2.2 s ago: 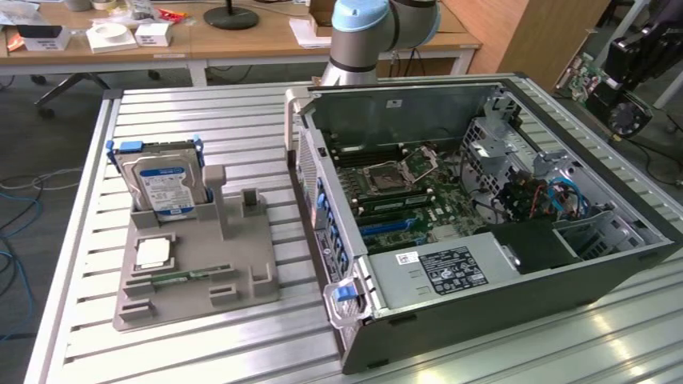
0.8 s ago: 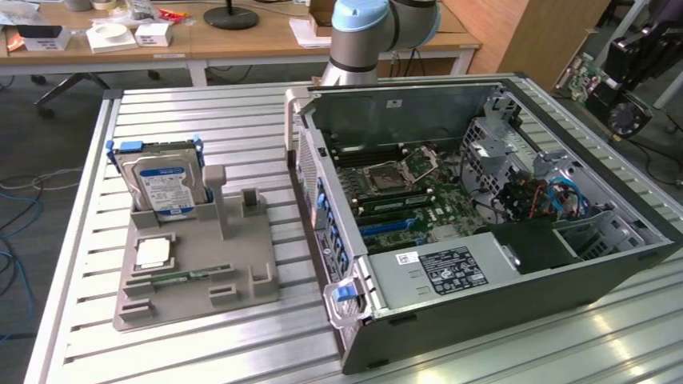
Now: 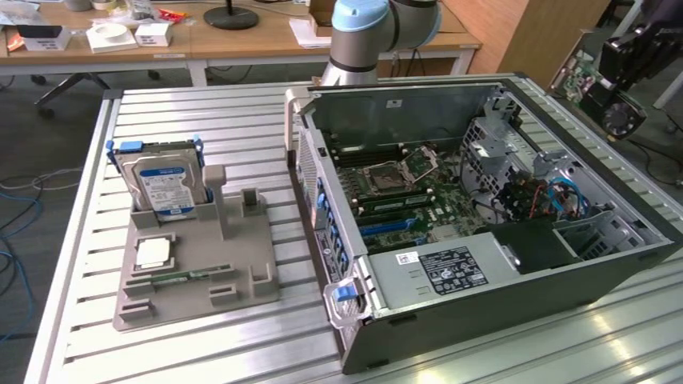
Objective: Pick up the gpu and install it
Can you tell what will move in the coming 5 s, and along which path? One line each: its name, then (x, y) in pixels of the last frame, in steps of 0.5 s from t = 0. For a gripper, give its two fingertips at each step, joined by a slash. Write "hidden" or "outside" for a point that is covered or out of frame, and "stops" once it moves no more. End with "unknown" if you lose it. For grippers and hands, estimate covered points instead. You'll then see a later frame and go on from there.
graphics card: (598, 95) (590, 95) (582, 96) (573, 96) (563, 98) (552, 99) (542, 100) (535, 100) (530, 101) (525, 101) (520, 101)
gripper: (610, 100)/(602, 101) (604, 100)/(596, 101) (596, 101)/(588, 102) (586, 102)/(577, 103) (575, 103)/(566, 104) (564, 104)/(555, 106) (552, 106)/(542, 107) (541, 107)/(532, 108) (533, 107)/(523, 109) stops

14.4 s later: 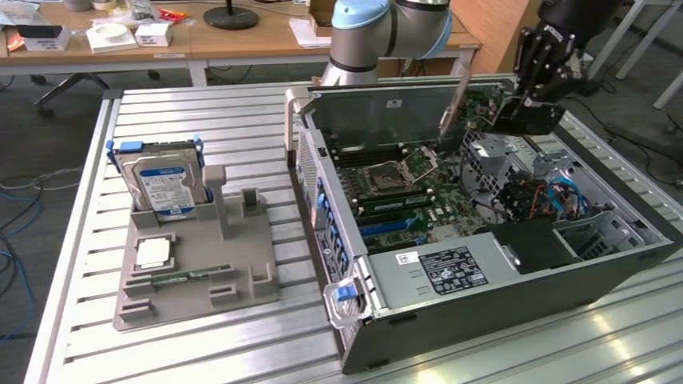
graphics card: (499, 110) (499, 111) (499, 112) (499, 112) (499, 113) (499, 113) (493, 113) (485, 114) stops
gripper: (515, 112)/(519, 119) (514, 112)/(519, 120) (514, 113)/(520, 120) (513, 113)/(520, 120) (513, 113)/(520, 120) (513, 113)/(520, 120) (506, 114)/(514, 121) (498, 115)/(505, 122) stops

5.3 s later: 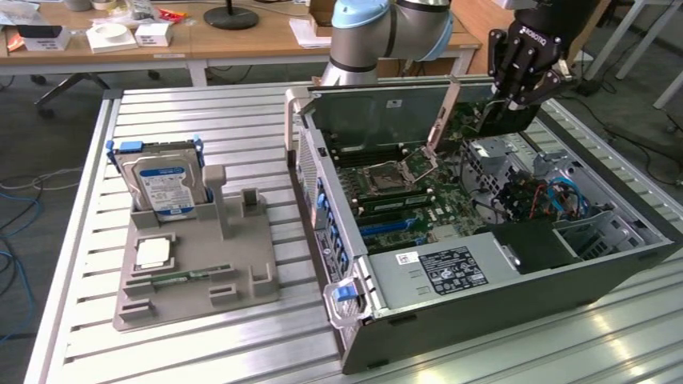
graphics card: (480, 114) (477, 115) (474, 115) (473, 115) (473, 115) (472, 118) (471, 119) stops
gripper: (494, 115)/(501, 122) (492, 115)/(499, 122) (487, 116)/(494, 123) (487, 116)/(494, 123) (487, 116)/(494, 123) (486, 118)/(493, 125) (485, 119)/(492, 126) stops

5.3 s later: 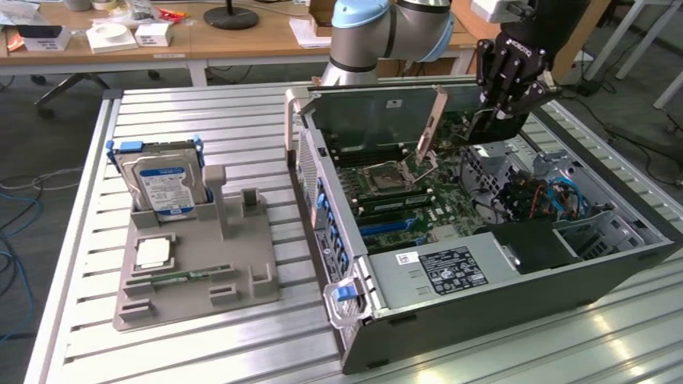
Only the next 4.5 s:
graphics card: (468, 124) (467, 126) (466, 129) (465, 131) (463, 132) (460, 133) (457, 134) (452, 135) (446, 136) (440, 137)
gripper: (483, 123)/(490, 131) (482, 125)/(489, 133) (481, 128)/(488, 136) (480, 131)/(486, 139) (478, 133)/(485, 140) (478, 134)/(484, 141) (475, 134)/(481, 141) (468, 135)/(474, 142) (462, 136)/(468, 143) (456, 136)/(462, 144)

